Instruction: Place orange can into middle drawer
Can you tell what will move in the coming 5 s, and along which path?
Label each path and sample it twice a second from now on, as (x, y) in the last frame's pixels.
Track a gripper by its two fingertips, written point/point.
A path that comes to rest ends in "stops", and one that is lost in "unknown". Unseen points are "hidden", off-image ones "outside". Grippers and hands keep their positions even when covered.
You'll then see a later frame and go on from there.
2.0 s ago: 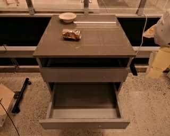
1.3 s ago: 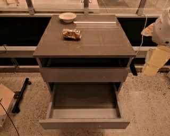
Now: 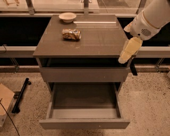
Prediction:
robot gripper: (121, 62)/(124, 29) (111, 58)/(118, 27) (103, 54)/(111, 26) (95, 50)/(104, 25) (87, 46)/(96, 24) (85, 46)/(94, 23) (82, 45)/(92, 23) (77, 44)/(87, 22) (73, 42)/(83, 22) (70, 41)/(78, 23) (68, 40)/(74, 26)

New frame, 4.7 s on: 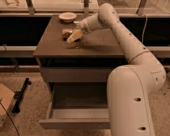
crumpled orange can: (71, 34) (71, 34) (70, 34) (69, 32) (73, 33) (79, 35) (86, 37) (92, 51) (90, 53) (88, 55) (88, 62)
robot gripper: (69, 41)/(76, 24) (68, 39)/(73, 28) (67, 37)/(70, 29) (67, 35)/(70, 28) (71, 36)/(74, 28) (78, 37)/(81, 28) (84, 39)/(87, 29) (90, 53)/(94, 44) (88, 56)/(92, 46) (86, 57)/(90, 47) (86, 65)/(89, 55)

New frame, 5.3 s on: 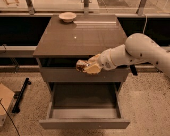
crumpled orange can: (87, 67) (89, 73) (91, 77) (92, 80) (92, 82) (93, 86) (93, 91) (94, 95) (94, 97) (94, 99) (95, 101)
robot gripper: (85, 69)/(88, 60) (87, 75)/(91, 66) (89, 79)/(92, 71) (90, 82)/(93, 74) (90, 84)/(93, 76) (90, 88)/(94, 80) (91, 92)/(94, 85) (92, 96)/(95, 90) (92, 98)/(95, 92) (92, 100)/(96, 94) (93, 102)/(96, 96)

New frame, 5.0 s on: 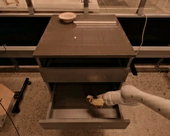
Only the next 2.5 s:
crumpled orange can: (95, 101) (95, 103) (95, 105) (95, 106) (95, 107) (95, 108)
robot gripper: (93, 102)/(96, 96) (93, 104)/(97, 98) (93, 105)/(97, 100) (93, 106)/(97, 101) (93, 107)/(97, 103) (93, 108)/(97, 103)

